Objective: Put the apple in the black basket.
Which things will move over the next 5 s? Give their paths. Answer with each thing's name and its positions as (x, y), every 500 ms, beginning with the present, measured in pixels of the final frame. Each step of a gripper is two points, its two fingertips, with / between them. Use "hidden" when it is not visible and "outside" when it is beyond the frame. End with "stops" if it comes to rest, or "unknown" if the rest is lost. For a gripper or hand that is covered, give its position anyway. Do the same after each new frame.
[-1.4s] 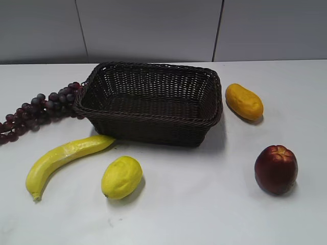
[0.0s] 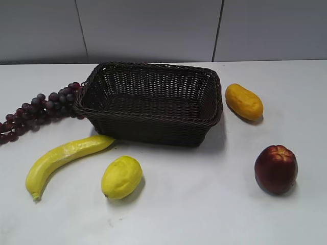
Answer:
dark red apple: (276, 169) (276, 169) (276, 169) (276, 169) (276, 164) (278, 148) (280, 132) (238, 118) (182, 104) (167, 101) (166, 101)
robot's right gripper: outside outside outside (315, 141)/outside (275, 148)/(308, 144) (268, 164)/(296, 160) (276, 152)/(304, 146) (203, 33)/(227, 27) (158, 92)/(177, 84) (154, 102)/(176, 93) (194, 46)/(219, 40)

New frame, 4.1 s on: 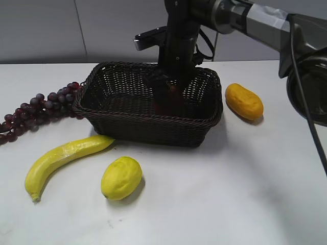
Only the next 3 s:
robot's right gripper: (159, 101)/(177, 92) (153, 93)/(175, 85) (228, 46)/(254, 41) outside outside outside outside

